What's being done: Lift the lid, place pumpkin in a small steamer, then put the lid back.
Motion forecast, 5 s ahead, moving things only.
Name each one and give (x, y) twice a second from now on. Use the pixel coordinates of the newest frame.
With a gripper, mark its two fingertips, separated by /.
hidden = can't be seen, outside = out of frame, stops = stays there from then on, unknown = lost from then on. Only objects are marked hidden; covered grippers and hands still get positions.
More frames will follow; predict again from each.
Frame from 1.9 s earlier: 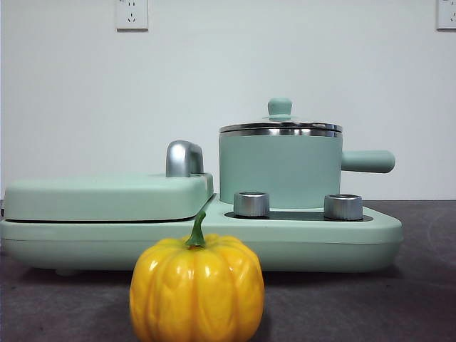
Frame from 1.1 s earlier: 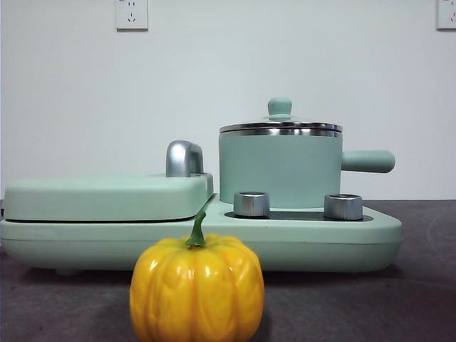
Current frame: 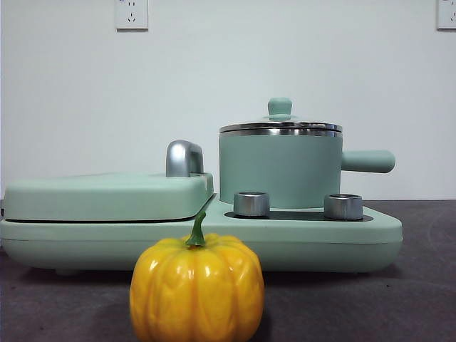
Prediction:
glass lid with green knob: (281, 120) (281, 120) (281, 120) (281, 120) (281, 120) (281, 120) (281, 120) (281, 120) (281, 120) (281, 120) (278, 102)
left gripper: outside (83, 22)/(79, 25) (109, 33)/(99, 41) (134, 26)/(121, 36) (195, 51)/(180, 60) (253, 74)/(235, 83) (287, 94)/(270, 100) (295, 109)/(279, 111) (296, 111)/(284, 113) (296, 111)/(289, 113) (293, 91)/(286, 93)
right gripper: outside (421, 21)/(425, 24) (400, 40)/(409, 43) (386, 26)/(413, 23) outside outside outside outside outside outside outside

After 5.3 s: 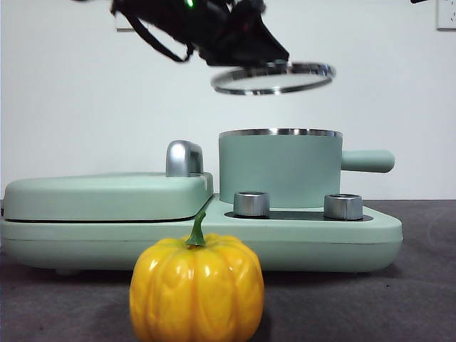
glass lid with green knob: (273, 73) (216, 65) (148, 52) (75, 65) (35, 61) (30, 56) (30, 56) (30, 56) (30, 56) (31, 54) (33, 51)
small yellow pumpkin: (197, 288) (197, 288) (197, 288) (197, 288) (197, 288) (197, 288) (195, 290) (186, 298) (186, 299) (186, 299) (196, 297)
left gripper: (288, 57)/(281, 59) (232, 44)/(224, 48) (166, 24)/(159, 30) (97, 39)/(91, 44) (55, 34)/(49, 39) (49, 28)/(43, 33) (49, 28)/(43, 33) (49, 28)/(43, 33) (49, 28)/(43, 33) (51, 26)/(45, 32) (53, 24)/(47, 30)
right gripper: (399, 0)/(413, 1) (395, 0)/(411, 8) (367, 17)/(388, 30) (299, 62)/(323, 77) (227, 155)/(256, 153) (197, 230)/(230, 218) (181, 285)/(216, 267) (173, 241)/(214, 227) (152, 191)/(207, 192) (137, 242)/(199, 230) (159, 319)/(214, 287)

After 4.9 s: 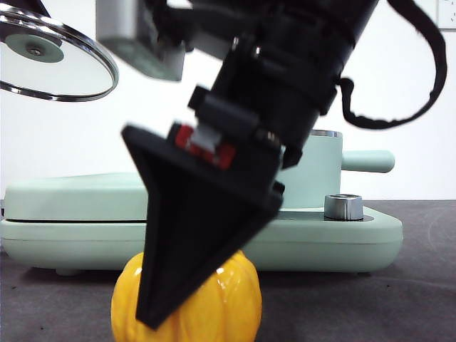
small yellow pumpkin: (186, 299) (224, 289) (347, 135) (405, 43) hidden (279, 51) (273, 119) (278, 144) (274, 165) (271, 177) hidden
right gripper: (145, 323)/(203, 291) (196, 305)/(243, 274) (314, 124)/(388, 120) (378, 12)/(455, 25) outside (254, 47)/(308, 42) (250, 117)/(297, 109) (253, 143)/(298, 136) (249, 163)/(294, 159) (246, 173)/(293, 168) (241, 164)/(297, 159)

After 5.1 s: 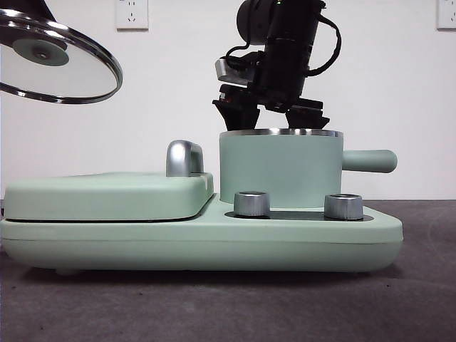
glass lid with green knob: (39, 55) (39, 55) (58, 51) (125, 51) (209, 60) (264, 82) (282, 102) (281, 118) stops
left gripper: (58, 29)/(53, 35) (58, 29)/(53, 35) (77, 23)/(71, 29) (144, 24)/(137, 29) (225, 36)/(218, 40) (279, 64)/(272, 68) (296, 89)/(289, 92) (296, 107)/(289, 109) (296, 108)/(289, 110) stops
right gripper: (240, 162)/(297, 157) (261, 70)/(297, 77) (349, 60)/(390, 67) outside outside outside outside outside outside outside outside

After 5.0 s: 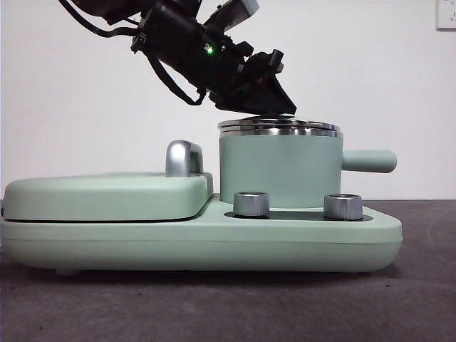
left gripper: (295, 110)/(288, 112) (295, 110)/(288, 111) (296, 109)/(289, 110) (296, 109)/(287, 110) (295, 106)/(276, 110) (229, 44)/(206, 60) (197, 19)/(175, 38) (203, 10)/(181, 31) (180, 14)/(157, 35) (139, 18)/(116, 40) (81, 36)/(54, 61)
right gripper: outside outside outside outside outside outside outside outside outside (417, 34)/(455, 52) (363, 54)/(407, 70)

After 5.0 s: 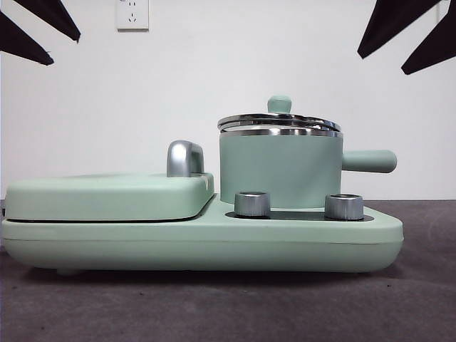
left gripper: (78, 37)/(51, 62) (64, 51)/(50, 64) (49, 51)/(45, 55) (41, 44)/(37, 48) outside outside outside outside outside outside outside
right gripper: (361, 55)/(405, 71) (373, 60)/(393, 69) (380, 63)/(386, 67) (380, 63)/(386, 67) (380, 62)/(386, 67) (380, 62)/(385, 66) (391, 57)/(397, 62) (405, 52)/(410, 56) outside outside outside

